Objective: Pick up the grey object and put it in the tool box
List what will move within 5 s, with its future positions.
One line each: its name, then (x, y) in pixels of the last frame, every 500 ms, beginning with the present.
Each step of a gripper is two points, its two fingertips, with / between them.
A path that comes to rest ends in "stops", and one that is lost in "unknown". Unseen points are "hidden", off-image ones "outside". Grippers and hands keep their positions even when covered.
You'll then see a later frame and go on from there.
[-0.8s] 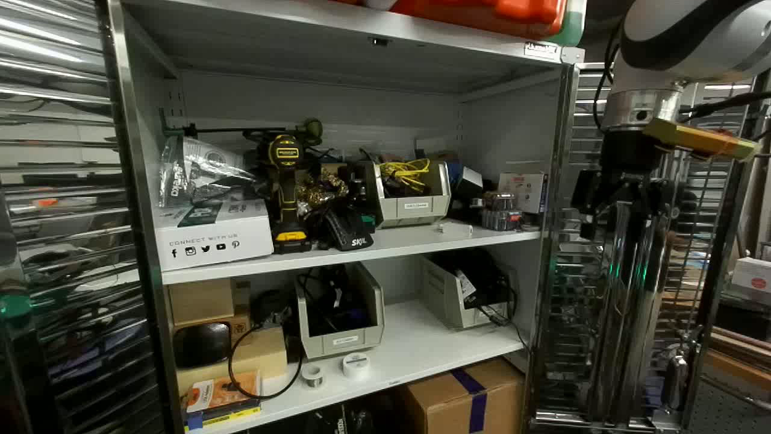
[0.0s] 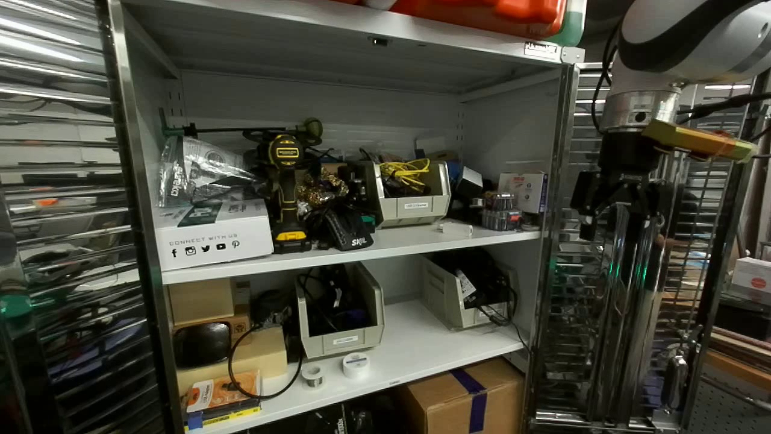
small grey block: (454, 228) (454, 228) (454, 228) (454, 228) (454, 228) (454, 228) (454, 228) (459, 227) (474, 222) (490, 226) (475, 234)
gripper: (631, 243)/(589, 242) (601, 241)/(572, 246) (545, 238)/(531, 247) (507, 221)/(501, 232) (479, 222)/(477, 234) (465, 224)/(462, 234) (461, 234)/(460, 237) (465, 232)/(465, 234) (481, 230)/(480, 232) (497, 232)/(493, 234) (479, 240)/(472, 241)

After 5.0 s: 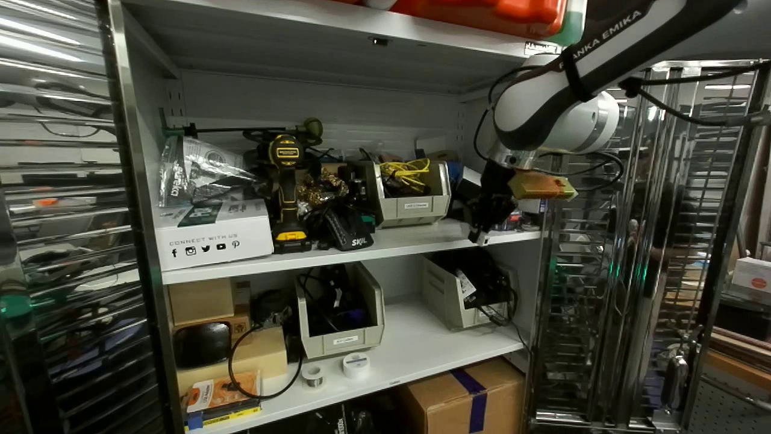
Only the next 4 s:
small grey block: (475, 234) (451, 185) (429, 154) (414, 147) hidden hidden hidden hidden hidden
gripper: (479, 240)/(472, 241) (453, 191)/(446, 190) (429, 158)/(423, 155) (416, 148)/(410, 147) (411, 153)/(401, 151) (417, 153)/(390, 147) (427, 151)/(397, 147) (475, 178)/(442, 177) (594, 190)/(551, 193)

